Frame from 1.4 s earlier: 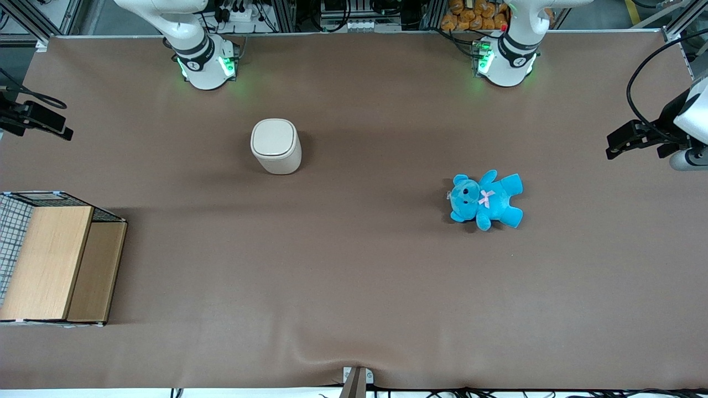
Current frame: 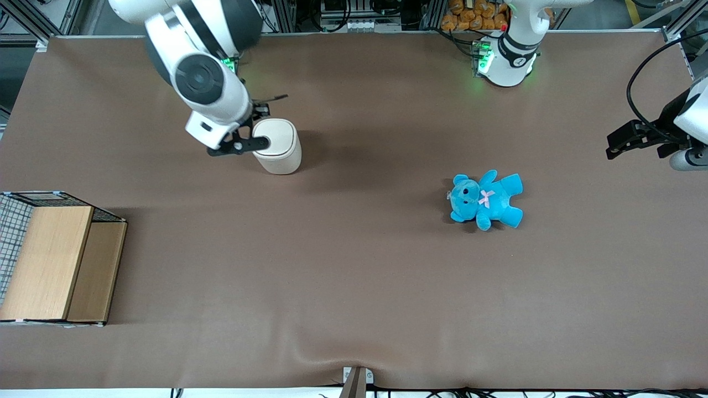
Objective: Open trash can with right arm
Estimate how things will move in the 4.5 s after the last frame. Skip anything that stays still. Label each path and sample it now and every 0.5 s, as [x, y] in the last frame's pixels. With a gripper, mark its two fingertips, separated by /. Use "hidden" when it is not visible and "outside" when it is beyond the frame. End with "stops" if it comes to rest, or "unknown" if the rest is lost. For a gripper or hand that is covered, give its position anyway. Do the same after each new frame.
gripper: [245, 119]/[249, 119] [256, 133]/[256, 133] [263, 138]/[264, 138] [264, 137]/[265, 137] [259, 136]/[261, 136] [190, 152]/[218, 152] [76, 137]/[115, 140] [22, 111]/[66, 116] [28, 110]/[73, 115] [37, 134]/[80, 138]

